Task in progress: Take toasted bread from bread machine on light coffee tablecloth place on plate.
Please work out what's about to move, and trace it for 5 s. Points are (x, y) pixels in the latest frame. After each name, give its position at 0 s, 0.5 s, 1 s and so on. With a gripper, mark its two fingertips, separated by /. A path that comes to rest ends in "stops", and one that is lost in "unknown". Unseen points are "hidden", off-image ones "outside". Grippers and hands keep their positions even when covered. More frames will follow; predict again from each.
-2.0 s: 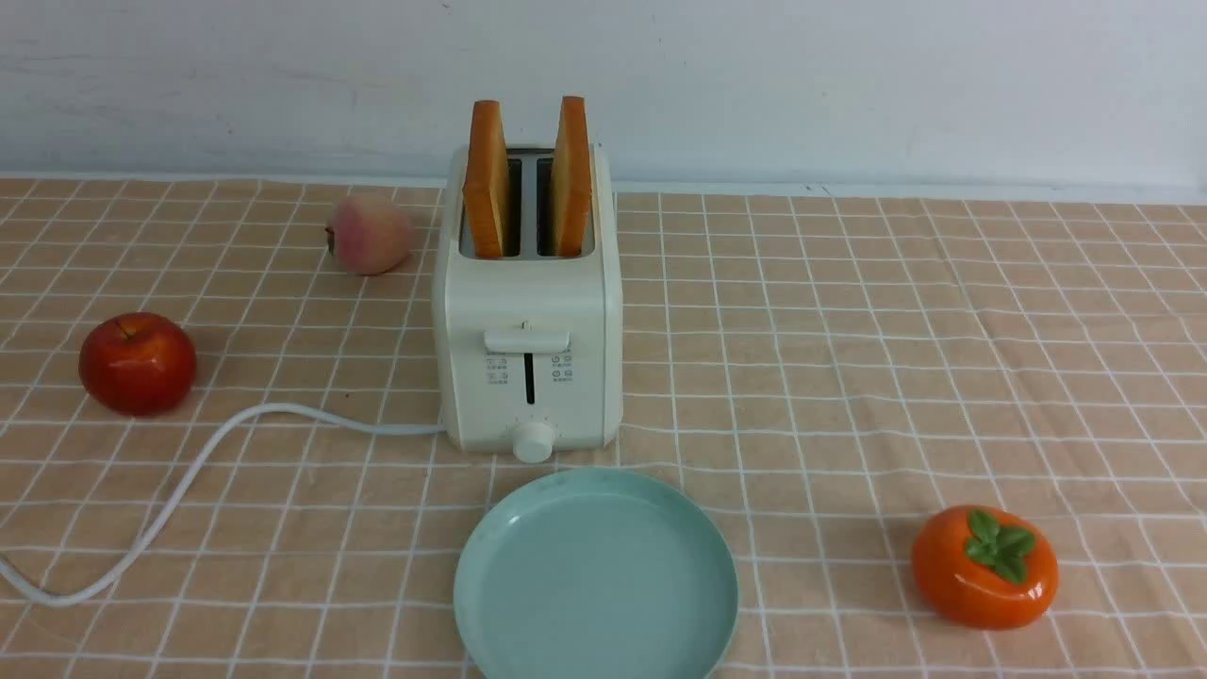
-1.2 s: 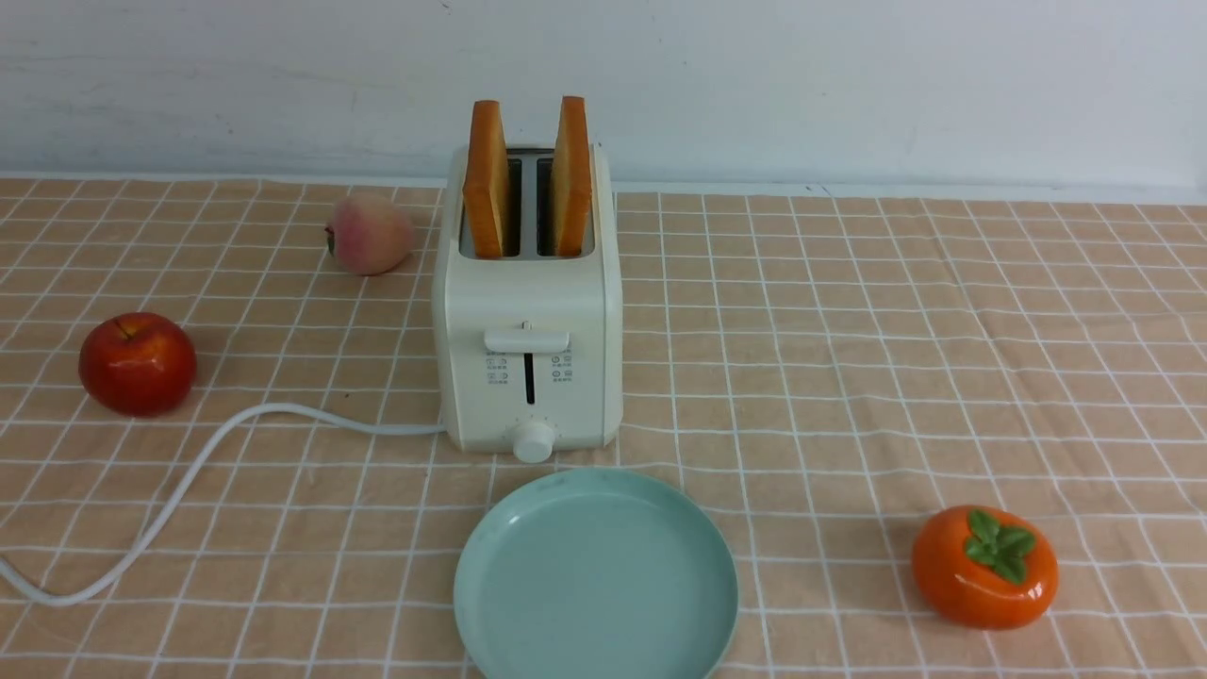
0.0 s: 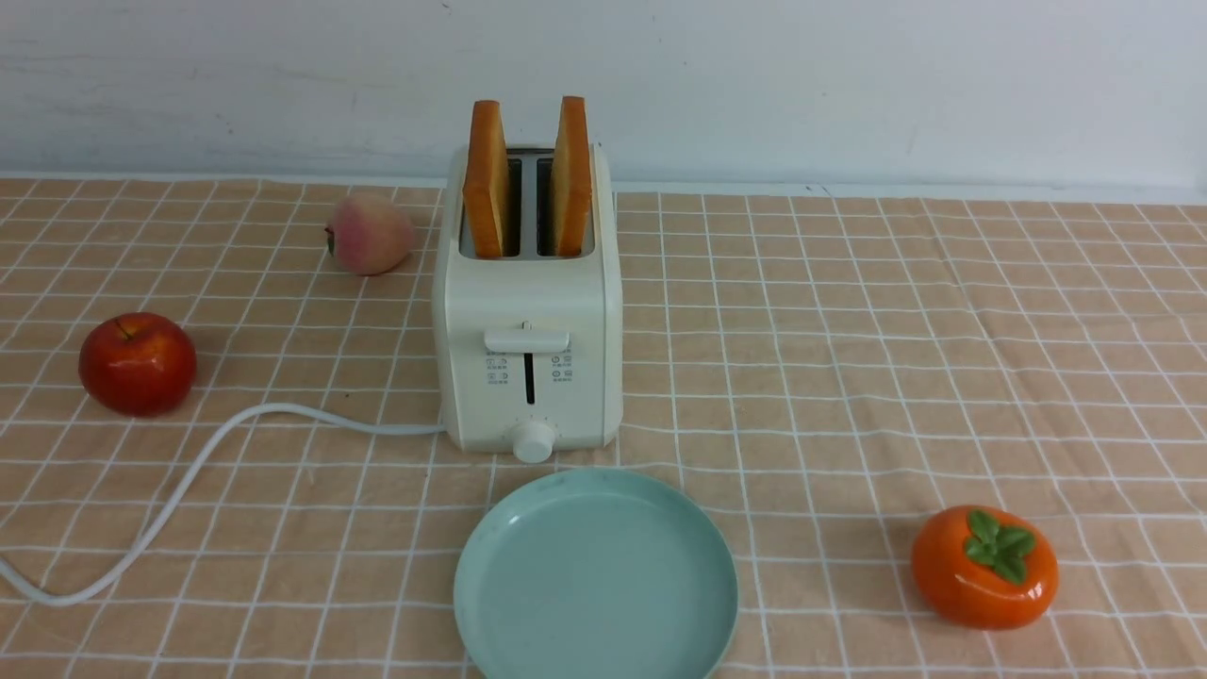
toasted bread slice: (571, 194) (571, 194) (571, 194) (571, 194) (571, 194) (571, 194) (571, 194) (573, 191) (583, 174) (898, 15) (628, 502)
robot's left gripper: outside outside outside/(9, 668) outside outside outside/(23, 209) (62, 379)/(116, 354) (60, 388)/(115, 364) (61, 388)/(115, 364) (70, 392)/(123, 367) (85, 392)/(137, 366)
robot's right gripper: outside outside outside outside outside outside (698, 187)/(748, 190) (543, 156)/(613, 167) (583, 158)/(600, 158) outside (669, 473)/(683, 480)

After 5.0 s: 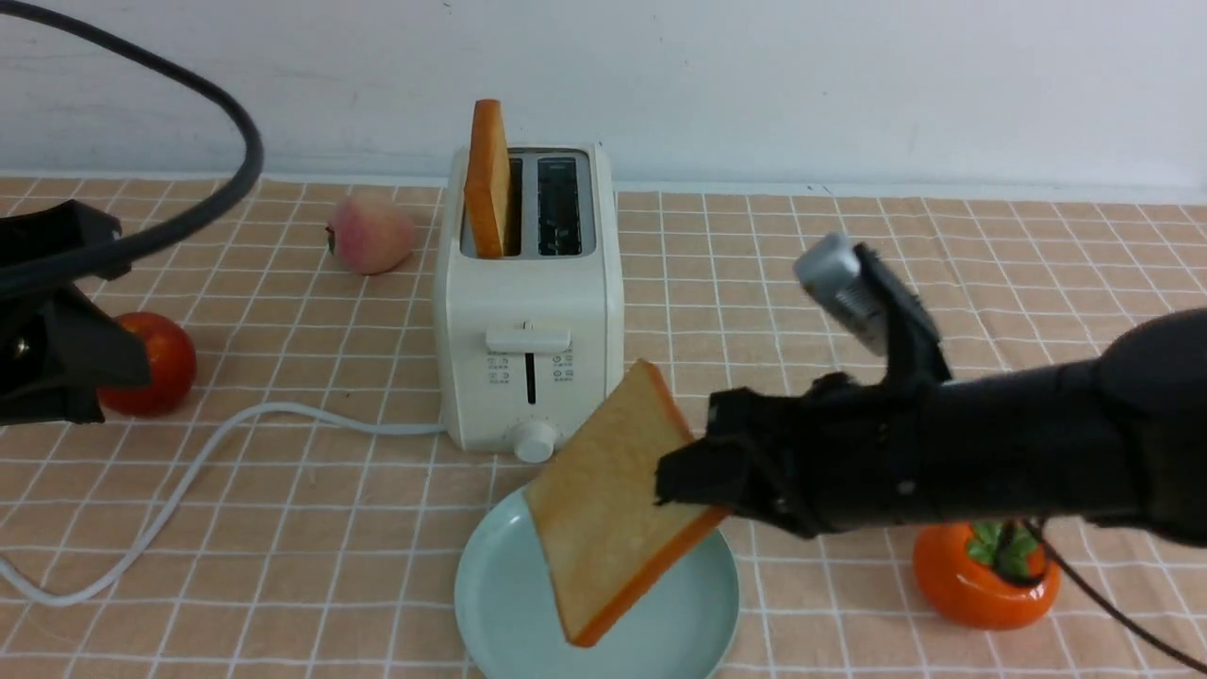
toasted bread slice: (628, 502) (642, 512) (656, 522) (670, 532) (670, 532) (670, 532) (670, 532) (670, 532) (682, 525) (677, 505) (668, 494)
toasted bread slice: (488, 196) (488, 196) (488, 196) (488, 196) (484, 190) (480, 184) (475, 177) (578, 358) (615, 502) (589, 552) (573, 553)
robot's left gripper: (85, 392)/(137, 366) (93, 393)/(145, 366) (93, 392)/(145, 365) (271, 307)/(311, 278) (377, 119)/(452, 94) (471, 200)/(529, 194) (456, 129)/(477, 127) (468, 82)/(493, 77) (597, 532)/(614, 526) (550, 512)/(592, 499) (477, 529)/(546, 559)
robot's right gripper: (669, 473)/(683, 480) (597, 509)/(652, 511) (702, 412)/(776, 373) outside (973, 415)/(974, 414) (1009, 468)/(1013, 466) (1008, 468)/(1014, 465) (1008, 458)/(1018, 452) (1001, 447)/(1013, 441) (1000, 452)/(1017, 443) (1010, 465)/(1029, 454)

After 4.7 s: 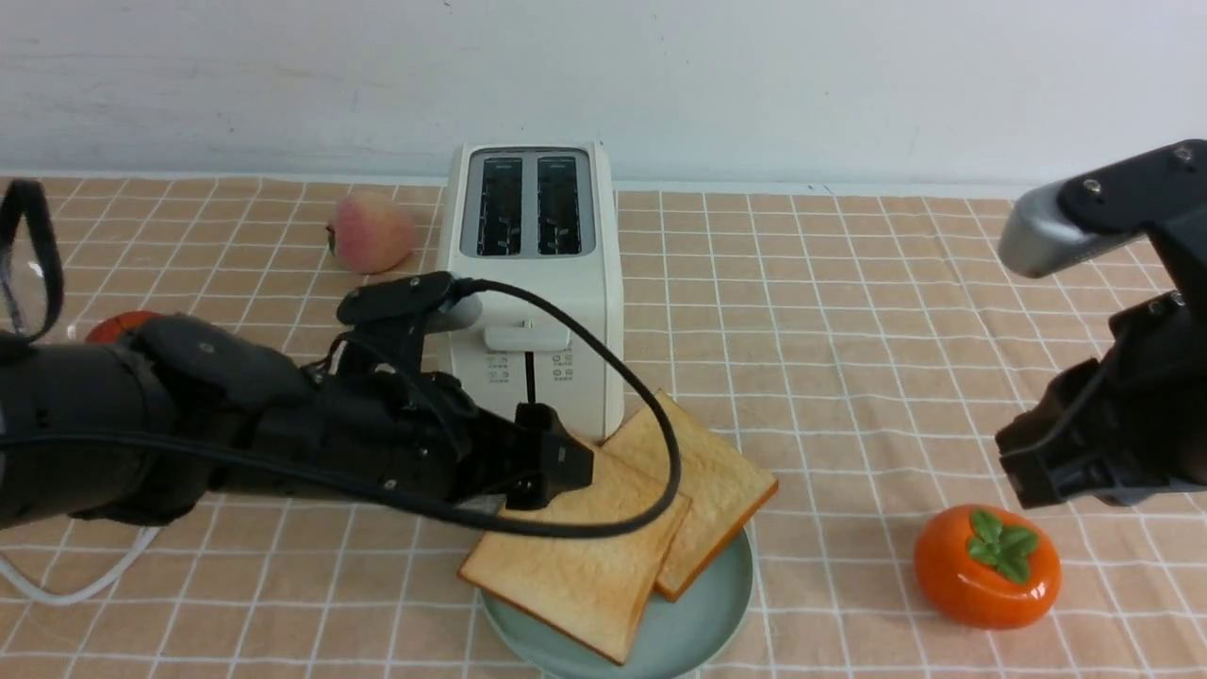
robot's left gripper: (508, 473)/(593, 469) (361, 591)/(383, 594) (126, 537)/(126, 537) outside outside outside outside outside stops
robot's right gripper: (1000, 452)/(1018, 443) (1106, 432)/(1128, 424) outside outside outside outside outside outside outside outside outside

